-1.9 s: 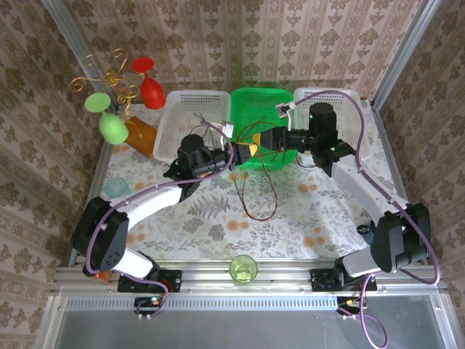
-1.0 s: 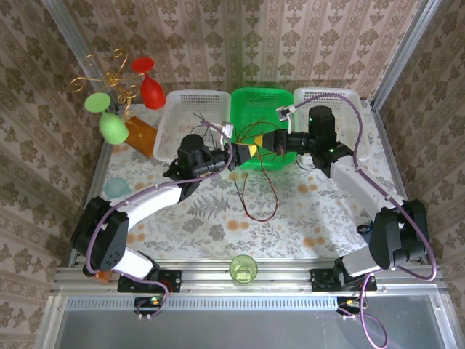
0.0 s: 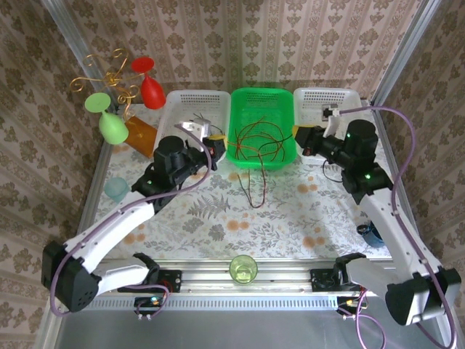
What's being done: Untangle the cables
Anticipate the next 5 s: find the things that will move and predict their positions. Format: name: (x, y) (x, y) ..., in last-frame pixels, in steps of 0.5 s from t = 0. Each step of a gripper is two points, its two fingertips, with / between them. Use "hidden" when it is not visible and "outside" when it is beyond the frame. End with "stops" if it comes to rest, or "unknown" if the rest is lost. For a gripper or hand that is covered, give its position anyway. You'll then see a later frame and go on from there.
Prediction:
red cable: (254, 172) (240, 145) (205, 159) (171, 211) (162, 208) (181, 187) (192, 166) (195, 148) (203, 190) (207, 193) (208, 195)
black cable: (260, 169) (276, 146) (297, 151) (328, 190) (330, 184) (310, 136) (279, 104) (226, 106) (214, 96) (205, 112) (203, 130)
robot's left gripper: (225, 138)/(225, 138) (188, 135)/(188, 135) (138, 143)/(138, 143) (118, 149)/(118, 149) (142, 131)/(142, 131) (164, 105)/(164, 105) (170, 82)/(170, 82) (156, 96)/(156, 96) (166, 164)/(166, 164) (176, 175)/(176, 175) (174, 176)/(174, 176)
robot's right gripper: (295, 127)/(295, 127) (329, 126)/(329, 126) (361, 131)/(361, 131) (382, 135)/(383, 135) (360, 116)/(361, 116) (349, 71)/(349, 71) (292, 30)/(292, 30) (261, 2)/(261, 2) (212, 1)/(213, 1) outside (191, 89)/(191, 89)

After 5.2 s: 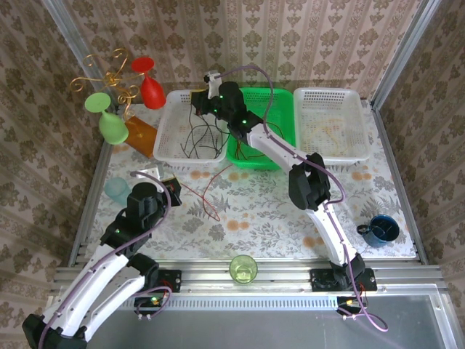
red cable: (208, 195) (209, 196) (210, 196) (210, 196) (211, 196) (211, 196) (211, 196) (211, 196) (210, 196) (210, 196) (222, 173)
black cable: (203, 137) (206, 145) (206, 147) (208, 145) (210, 143) (210, 143) (208, 143) (206, 144) stops
robot's left gripper: (176, 179)/(176, 179) (180, 181)/(180, 180) (183, 181)/(183, 181) (185, 180)/(185, 180) (186, 179)/(186, 179) (186, 179)/(187, 179) (187, 179)/(187, 179) (187, 178)/(187, 178) (185, 177)/(185, 177) (184, 179)/(184, 179) (187, 164)/(187, 164)
robot's right gripper: (192, 93)/(192, 93) (198, 125)/(198, 125) (191, 143)/(203, 140) (209, 113)/(226, 112) (228, 135)/(238, 136) (226, 133)/(229, 133) (221, 134)/(222, 135) (209, 136)/(210, 136) (204, 147)/(205, 147) (203, 149)/(206, 149) (206, 123)/(216, 123)

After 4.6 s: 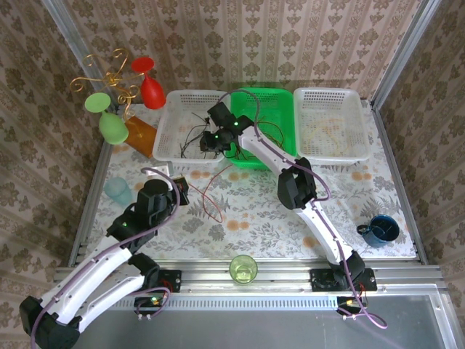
red cable: (210, 196) (225, 167) (240, 139) (253, 118) (255, 127) (258, 136) (260, 141) stops
robot's left gripper: (183, 178)/(183, 178) (188, 159)/(188, 159) (215, 113)/(215, 113) (240, 33)/(241, 33) (242, 1)/(242, 1) (255, 89)/(255, 89) (263, 139)/(263, 139) (252, 128)/(274, 132) (195, 112)/(220, 115) (159, 155)/(185, 158) (145, 157)/(173, 158)
robot's right gripper: (203, 148)/(207, 148) (210, 120)/(221, 121) (266, 121)/(278, 125) (303, 125)/(315, 131) (312, 126)/(324, 133) (319, 124)/(330, 131) (319, 125)/(330, 132) (318, 128)/(329, 135) (317, 137)/(338, 147) (318, 157)/(343, 162) (316, 162)/(341, 165)

